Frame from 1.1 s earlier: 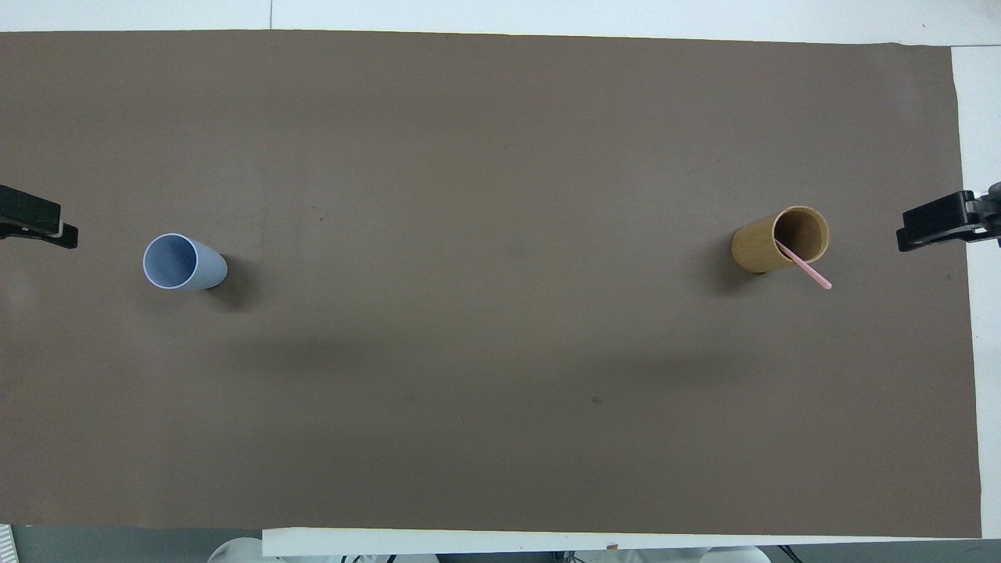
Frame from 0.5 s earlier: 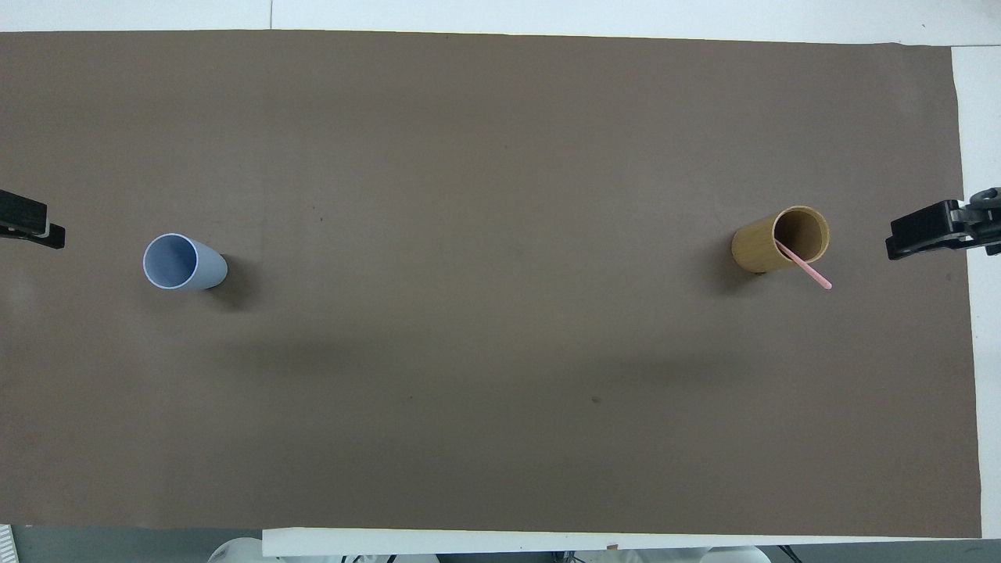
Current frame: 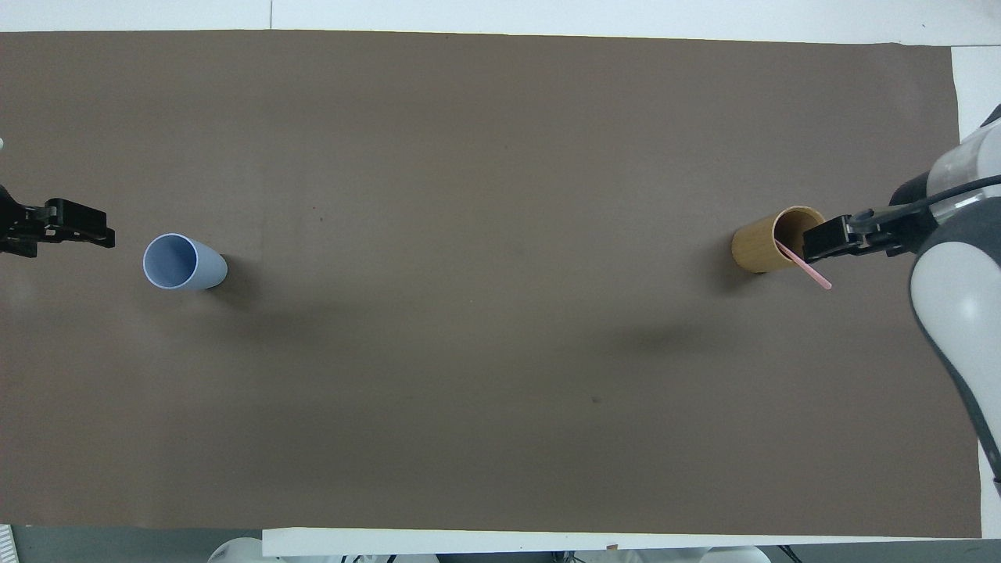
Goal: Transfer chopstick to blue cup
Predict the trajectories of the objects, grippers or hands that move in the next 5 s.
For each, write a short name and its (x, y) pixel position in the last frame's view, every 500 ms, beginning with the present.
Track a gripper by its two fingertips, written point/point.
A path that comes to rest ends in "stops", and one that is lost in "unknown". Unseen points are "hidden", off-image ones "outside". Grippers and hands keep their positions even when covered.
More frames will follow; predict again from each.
blue cup: (183, 263) (183, 263) (183, 263) (183, 263) (174, 261) (310, 274) (439, 289) (480, 287) stops
pink chopstick: (798, 260) (798, 260) (798, 260) (798, 260) (798, 260) (801, 258) (812, 255) (855, 250) (801, 280) (593, 316) (501, 320)
robot's left gripper: (106, 239)/(32, 248) (113, 265)/(45, 278) (149, 274)/(89, 288) (174, 275)/(139, 287) (141, 269)/(138, 270) (276, 281)/(272, 282) (425, 299)/(423, 300) (466, 301)/(454, 308) (462, 270)/(411, 305) (311, 234)/(248, 261) (87, 234)/(4, 244)
robot's right gripper: (883, 250)/(807, 257) (847, 273)/(787, 279) (824, 279)/(787, 283) (817, 281)/(792, 283) (815, 280)/(798, 282) (817, 280)/(811, 281) (825, 277)/(819, 278) (895, 271)/(888, 273) (842, 309)/(834, 309) (603, 346)/(595, 344) (495, 341)/(488, 337)

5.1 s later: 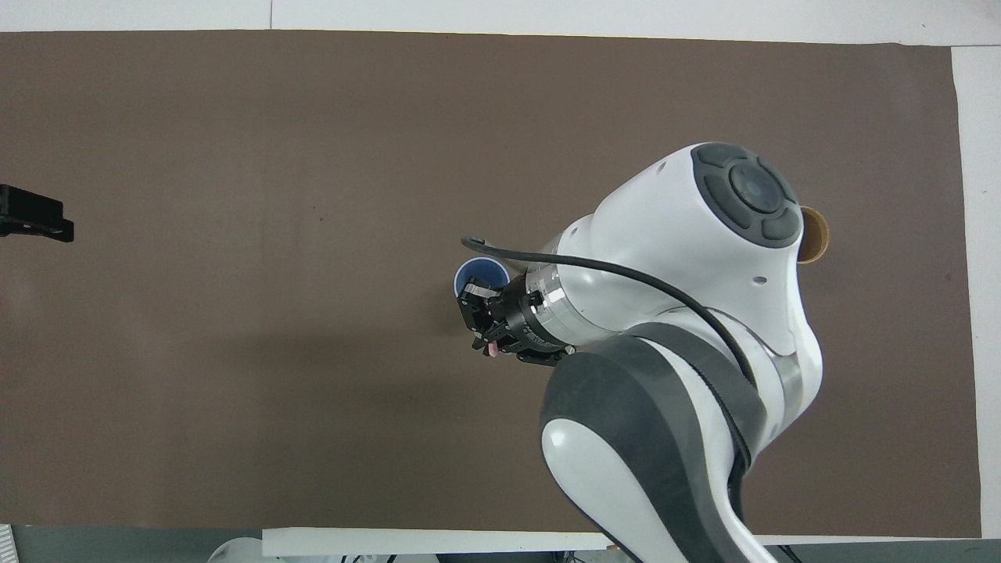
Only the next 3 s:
robot's left gripper: (64, 232)/outside (43, 239)/outside (65, 265)/outside (63, 258)/outside (53, 228)/outside stops
robot's right gripper: (489, 347)/(482, 343) (484, 356)/(478, 352) (479, 338)/(474, 333) (511, 343)/(457, 306) (788, 245)/(704, 231) (994, 245)/(894, 239) outside/(907, 248)

